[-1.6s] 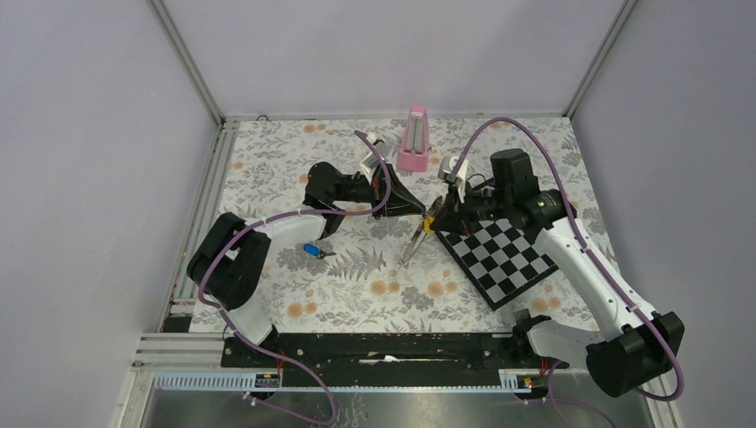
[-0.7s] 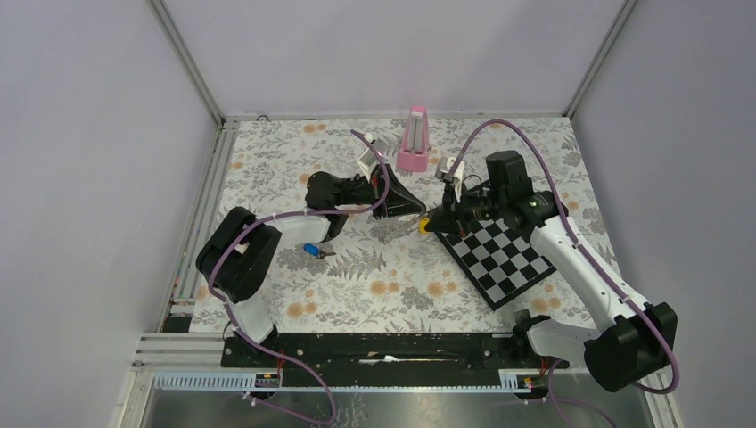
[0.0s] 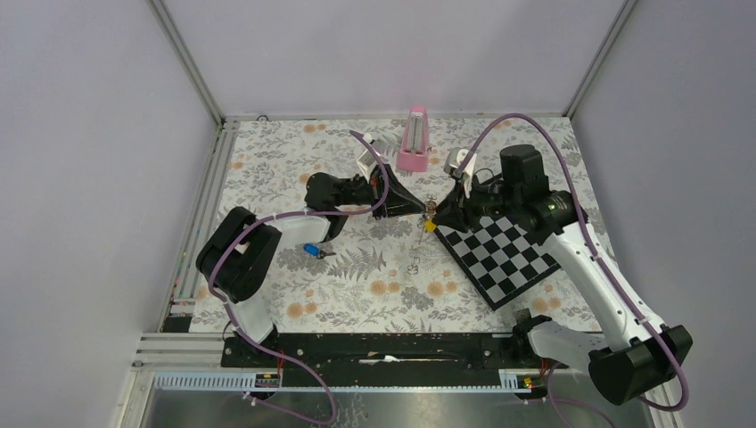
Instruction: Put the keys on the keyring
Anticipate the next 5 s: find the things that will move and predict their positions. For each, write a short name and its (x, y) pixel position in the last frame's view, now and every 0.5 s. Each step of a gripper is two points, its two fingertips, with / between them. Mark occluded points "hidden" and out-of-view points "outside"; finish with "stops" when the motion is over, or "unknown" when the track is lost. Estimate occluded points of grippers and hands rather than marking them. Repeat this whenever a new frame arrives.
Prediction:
robot's right gripper: (433, 220)/(436, 210) (430, 214)/(432, 207) (429, 213)/(429, 213) (437, 212)/(437, 212) (438, 216)/(438, 216) (438, 216)/(438, 216) (437, 216)/(437, 216) (438, 221)/(441, 212) (433, 232)/(437, 217) (430, 227)/(430, 227) (426, 227)/(426, 227)

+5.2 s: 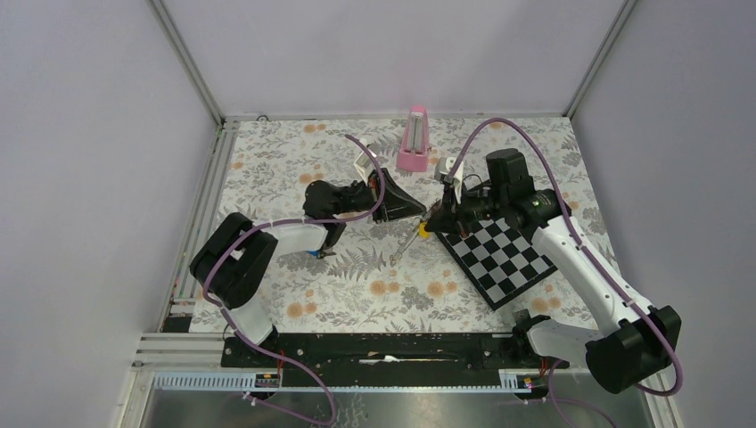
metal keyring holder: (413, 235) (421, 240) (424, 241) (422, 243) (421, 245) (423, 244) (425, 244) (426, 244) (426, 241) (429, 241) (420, 236)
robot's right gripper: (424, 227)/(424, 227) (430, 227)/(431, 220) (433, 222)/(435, 213) (429, 219)/(429, 218) (434, 215)/(434, 215) (436, 217)/(436, 217) (436, 218)/(436, 218) (436, 218)/(436, 218) (437, 221)/(441, 211) (433, 234)/(437, 219) (429, 231)/(429, 231)

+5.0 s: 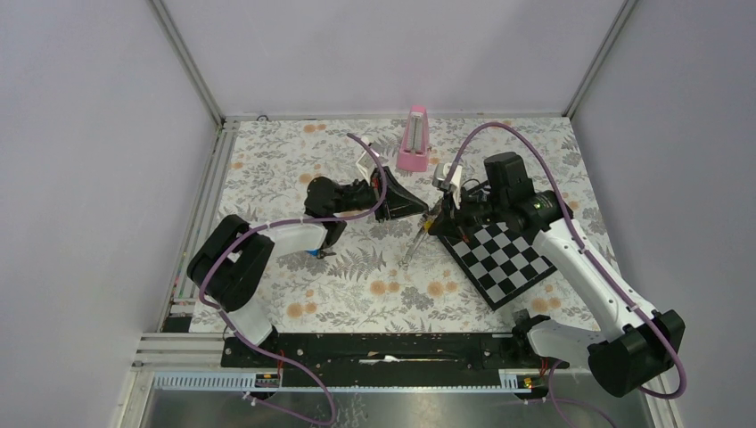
robot's right gripper: (429, 231)/(429, 231) (434, 227)/(434, 224) (438, 224)/(441, 215) (434, 218)/(436, 213) (437, 217)/(437, 217) (438, 217)/(438, 217) (437, 218)/(437, 218) (437, 219)/(437, 219) (439, 217)/(444, 207) (435, 217)/(436, 212) (436, 217)/(436, 217)

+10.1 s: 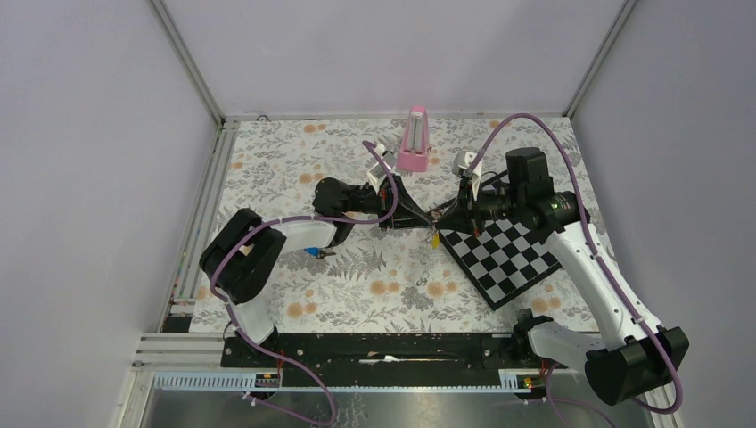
robot's left gripper: (433, 223)/(433, 223) (440, 213)/(438, 221) (440, 218)/(439, 221) (439, 220)/(439, 220) (436, 220)/(436, 220) (437, 220)/(437, 220) (438, 219)/(437, 222) (444, 212)/(442, 218) (447, 218)/(445, 223) stops

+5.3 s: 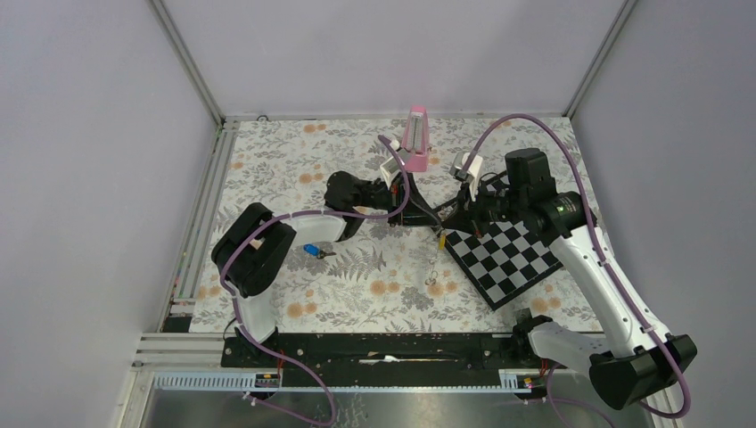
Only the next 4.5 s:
robot's right gripper: (442, 224)/(442, 224) (449, 221)/(449, 221) (449, 224)/(449, 224) (449, 224)/(449, 224) (447, 225)/(450, 220) (449, 224)/(449, 224) (452, 225)/(452, 225) (450, 224)/(450, 224) (451, 231)/(458, 217) (445, 235)/(451, 220)

